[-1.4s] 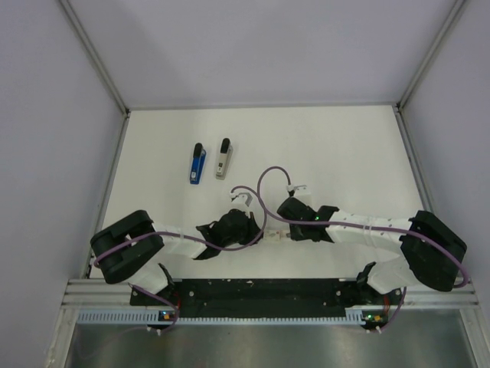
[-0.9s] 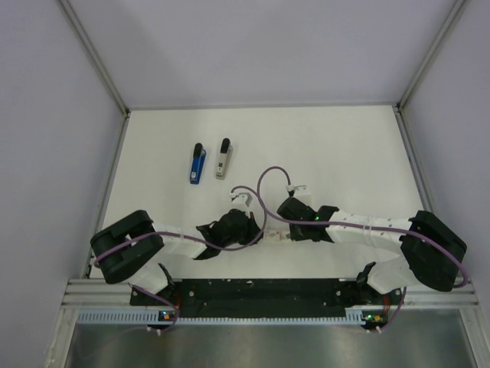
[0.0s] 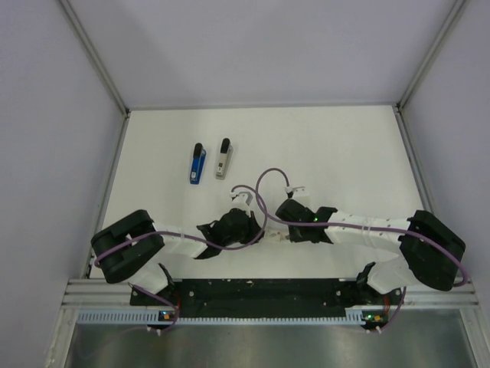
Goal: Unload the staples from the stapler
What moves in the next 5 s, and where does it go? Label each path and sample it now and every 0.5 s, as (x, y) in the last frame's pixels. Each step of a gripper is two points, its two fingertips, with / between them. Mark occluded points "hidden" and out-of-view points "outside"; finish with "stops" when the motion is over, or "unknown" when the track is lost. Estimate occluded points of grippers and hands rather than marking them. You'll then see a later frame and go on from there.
small staple box inner tray: (284, 237) (284, 238) (281, 240) (279, 242) (275, 241) (274, 240) (274, 240) (274, 240) (273, 240) hidden hidden
robot's left gripper: (265, 233)/(265, 233) (267, 237)/(267, 237) (262, 236)/(262, 236) (261, 240)/(261, 240) (261, 241)/(261, 241) (261, 239)/(261, 239) (260, 238)/(260, 238) (262, 238)/(262, 238) (265, 236)/(265, 236) (258, 236)/(268, 236) (242, 216)/(261, 218)
robot's right gripper: (295, 234)/(295, 234) (295, 233)/(296, 233) (292, 237)/(292, 237) (289, 240)/(289, 240) (285, 239)/(285, 239) (280, 238)/(282, 238) (289, 236)/(292, 236) (284, 241)/(284, 241) (282, 242)/(282, 242) (290, 231)/(294, 231) (299, 216)/(312, 214)

